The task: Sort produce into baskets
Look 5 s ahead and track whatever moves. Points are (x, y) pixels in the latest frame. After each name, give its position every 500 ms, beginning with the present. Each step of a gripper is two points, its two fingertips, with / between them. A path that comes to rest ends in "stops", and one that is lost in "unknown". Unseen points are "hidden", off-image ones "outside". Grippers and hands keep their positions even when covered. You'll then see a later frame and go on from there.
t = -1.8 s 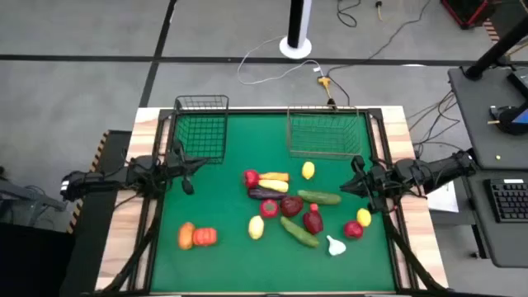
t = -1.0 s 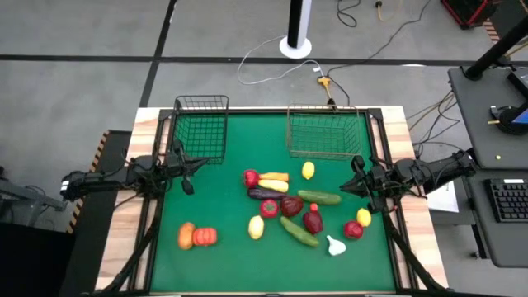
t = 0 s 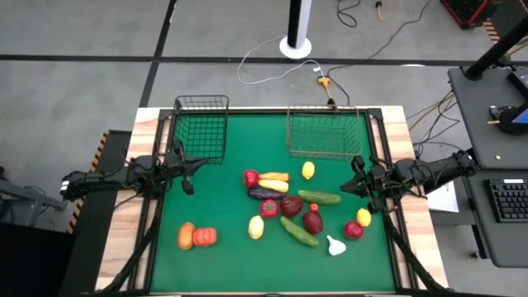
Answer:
robot's left gripper: (208, 160)/(208, 160) (208, 160)/(208, 160) (201, 158)/(201, 158) (212, 157)/(212, 157) (230, 148)/(230, 148) (219, 216)/(219, 216) (228, 249)/(228, 249) (216, 238)/(216, 238) (210, 237)/(212, 247) (204, 227)/(205, 244) (205, 227)/(207, 243)
robot's right gripper: (338, 192)/(337, 190) (338, 192)/(337, 190) (345, 181)/(344, 179) (325, 170)/(325, 169) (317, 175)/(317, 173) (317, 176)/(317, 174) (317, 176)/(317, 174) (317, 176)/(317, 175) (316, 181)/(317, 180) stops

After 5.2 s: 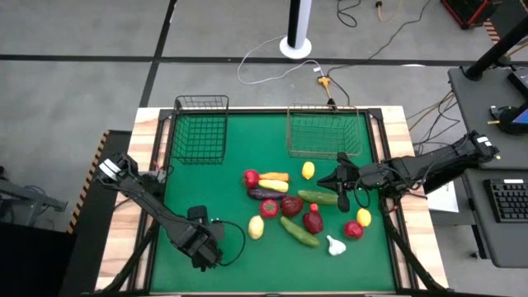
small orange pumpkin: hidden hidden (229, 167) (210, 130) (198, 118) (201, 127) (210, 128) (211, 134) stops
robot's left gripper: (205, 228)/(207, 242) (210, 230)/(212, 241) (224, 181)/(227, 193) (195, 117)/(203, 125) (195, 115)/(203, 121) (199, 121)/(206, 129) (193, 119)/(203, 131) (206, 127)/(216, 139) (219, 163)/(222, 180) (224, 180)/(226, 198) (214, 166)/(218, 184)
robot's right gripper: (317, 184)/(317, 182) (317, 184)/(317, 182) (315, 182)/(316, 180) (315, 178)/(315, 177) (315, 177)/(315, 176) (316, 177)/(316, 175) (316, 177)/(316, 176) (315, 177)/(315, 175) (297, 178)/(297, 176) (278, 182)/(278, 178) (258, 186)/(261, 170)

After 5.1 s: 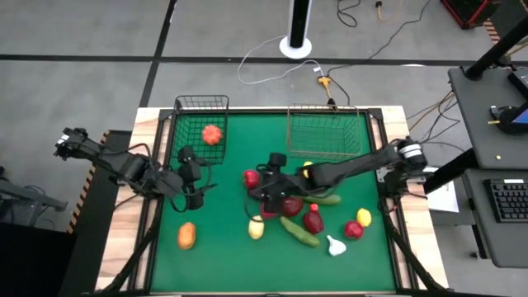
red pomegranate: (251, 178) (251, 178) (252, 177) hidden hidden hidden hidden hidden (323, 139) (318, 147) hidden
robot's left gripper: (214, 166)/(218, 183) (216, 169)/(219, 186) (217, 170)/(221, 187) (219, 170)/(222, 187) (219, 170)/(223, 187) (220, 170)/(224, 188) (229, 177)/(232, 195) (233, 176)/(236, 194) (241, 180)/(243, 198) (253, 185)/(251, 202) (255, 187)/(253, 203)
robot's right gripper: (255, 188)/(257, 170) (246, 183)/(249, 166) (247, 184)/(250, 168) (247, 183)/(249, 171) (245, 178)/(246, 167) (279, 140)/(285, 128) (309, 126)/(317, 119) (309, 130)/(319, 123) (307, 130)/(319, 123) (298, 127)/(311, 118) (295, 134)/(307, 124)

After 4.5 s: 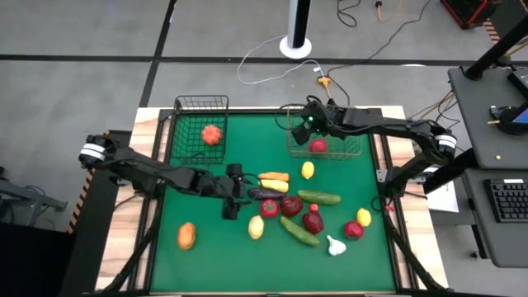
red pomegranate: (318, 147) hidden hidden hidden hidden (309, 135) stops
purple eggplant: (266, 194) (266, 194) (266, 194) (262, 189) (251, 176) (240, 163) (228, 153) (215, 145) (202, 138) (197, 138) (196, 142)
robot's left gripper: (253, 185)/(251, 202) (255, 187)/(253, 203) (258, 188)/(257, 201) (255, 187)/(255, 196) (248, 174)/(248, 184) (232, 163)/(233, 173) (217, 142)/(221, 150) (180, 125)/(188, 131) (185, 138)/(191, 145) (180, 132)/(187, 140) (180, 130)/(188, 139)
robot's right gripper: (298, 127)/(311, 118) (295, 134)/(307, 124) (295, 135)/(307, 125) (294, 139)/(305, 129) (281, 153)/(291, 139) (268, 173)/(275, 155) stops

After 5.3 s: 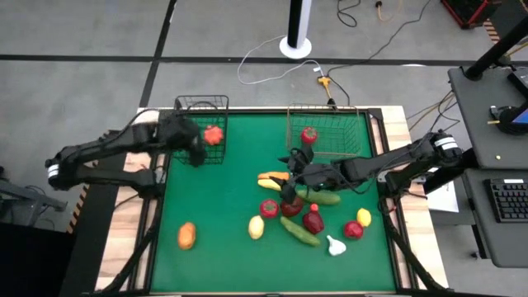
dark red apple: (291, 205) (291, 205) (291, 205) hidden hidden hidden hidden hidden hidden hidden (334, 129)
robot's left gripper: (196, 135)/(204, 144) (215, 161)/(218, 173) (215, 158)/(219, 170) stops
robot's right gripper: (270, 177)/(278, 160) (286, 197)/(293, 182) (297, 217)/(297, 196) (296, 217)/(295, 197) (289, 216)/(288, 196) (289, 214)/(288, 197) (279, 200)/(280, 183) (282, 148)/(287, 131) (304, 120)/(312, 106) (330, 130)/(343, 120) (324, 131)/(337, 123)

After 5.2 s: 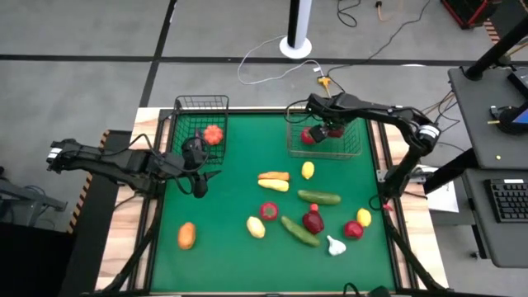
yellow corn cob: (274, 185) (274, 185) (274, 185) (274, 185) (274, 185) (274, 186) (274, 187) (273, 186) (258, 169) (233, 141) (196, 111)
robot's left gripper: (218, 158)/(221, 170) (219, 162)/(222, 174) (232, 178)/(233, 191) (248, 188)/(247, 202) (261, 182)/(260, 194) (269, 180)/(267, 192) (269, 180)/(267, 190) (268, 182)/(267, 188) (266, 178)/(265, 184) (224, 140)/(226, 146) (189, 117)/(194, 121)
robot's right gripper: (324, 133)/(338, 124) (319, 128)/(335, 118) (297, 140)/(311, 126) (291, 163)/(303, 145) (292, 169)/(303, 151) (291, 171)/(302, 153) stops

